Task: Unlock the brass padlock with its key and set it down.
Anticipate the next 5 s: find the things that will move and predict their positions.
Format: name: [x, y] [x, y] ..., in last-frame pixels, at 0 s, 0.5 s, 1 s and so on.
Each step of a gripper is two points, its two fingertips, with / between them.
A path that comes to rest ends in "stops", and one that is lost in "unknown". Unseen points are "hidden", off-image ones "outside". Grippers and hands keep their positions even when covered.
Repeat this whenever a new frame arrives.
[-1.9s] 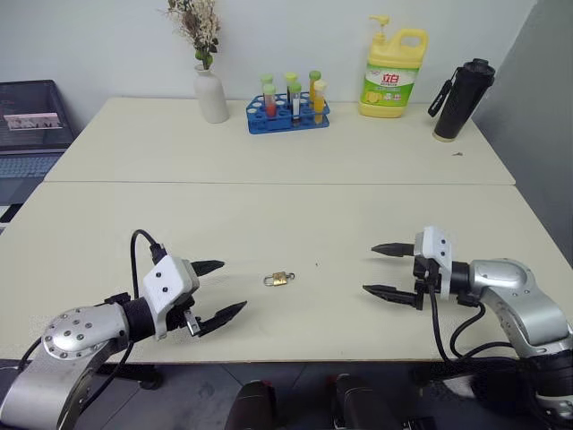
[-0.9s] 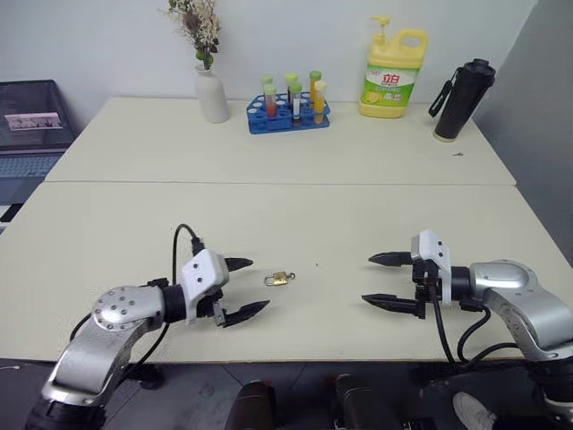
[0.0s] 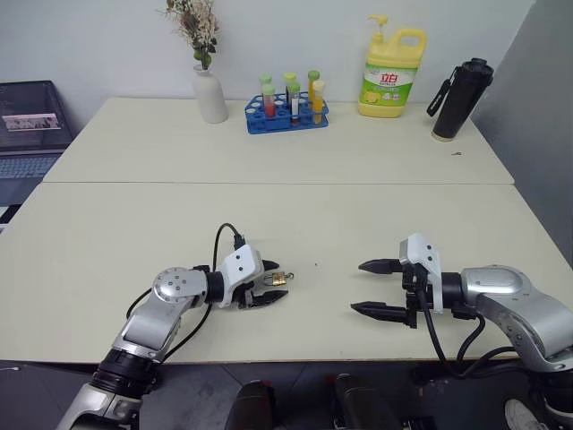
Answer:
brass padlock: [275, 279] [280, 279] [293, 272] [306, 265] [310, 261] [310, 261] [311, 263] [312, 263] [312, 264] stops
small metal key: [289, 276] [293, 276] [306, 271] [320, 265] [326, 262] [326, 262] [326, 263] [328, 263] stops
left gripper: [280, 265]/[288, 292] [286, 272]/[291, 285] [301, 265]/[303, 278] [316, 258]/[314, 271] [322, 254]/[319, 266] [322, 254]/[320, 266] [323, 256]/[321, 267] stops
right gripper: [358, 267]/[350, 305] [359, 265]/[351, 304] [349, 258]/[340, 295] [339, 252]/[329, 286] [329, 256]/[325, 271] [325, 261]/[325, 265] [326, 263]/[325, 266] [327, 265]/[326, 267] [327, 266]/[326, 267] [327, 266]/[327, 268] [339, 262]/[335, 274]

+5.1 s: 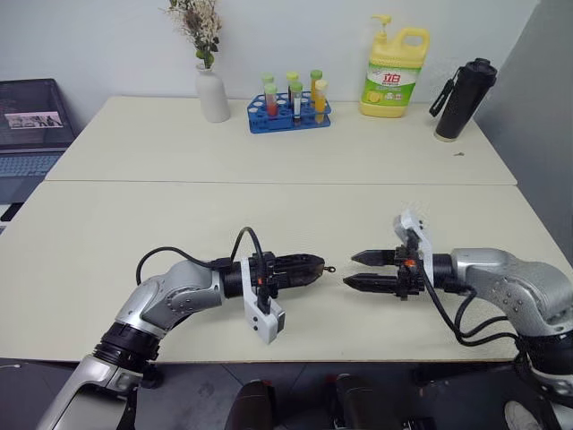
brass padlock: [314, 269] [315, 262] [316, 262] [318, 265] [327, 252] [321, 255] [319, 256] [315, 252] stops
left gripper: [324, 261]/[322, 272] [326, 255]/[323, 267] [325, 255]/[322, 268] [327, 257]/[323, 270] [321, 259]/[324, 295] [297, 227]/[298, 229] [312, 245]/[313, 248] [307, 259]/[307, 262] [312, 254]/[313, 256] [316, 256]/[317, 259] [315, 246]/[316, 250]
right gripper: [351, 258]/[343, 279] [325, 252]/[314, 278] [320, 255]/[316, 268] [321, 259]/[318, 270] [331, 249]/[329, 257] [326, 251]/[323, 261] stops

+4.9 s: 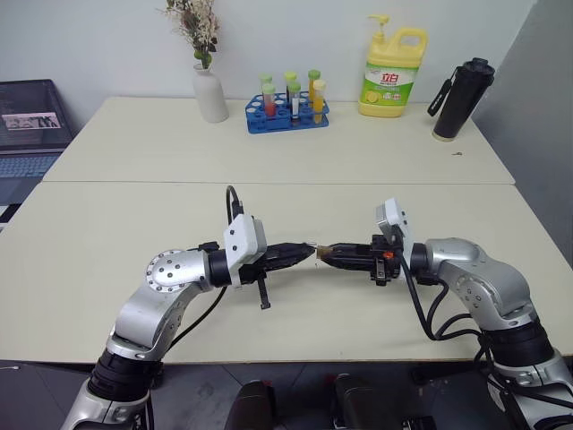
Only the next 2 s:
brass padlock: [318, 251] [318, 251] [327, 255] [329, 263] [334, 267]
left gripper: [315, 246]/[316, 250] [315, 245]/[316, 249] [289, 247]/[292, 271] [295, 261]/[296, 294] [291, 263]/[295, 302]
right gripper: [323, 248]/[321, 259] [323, 248]/[321, 259] [332, 255]/[329, 263] [334, 265]/[330, 271] [333, 267]/[330, 272]

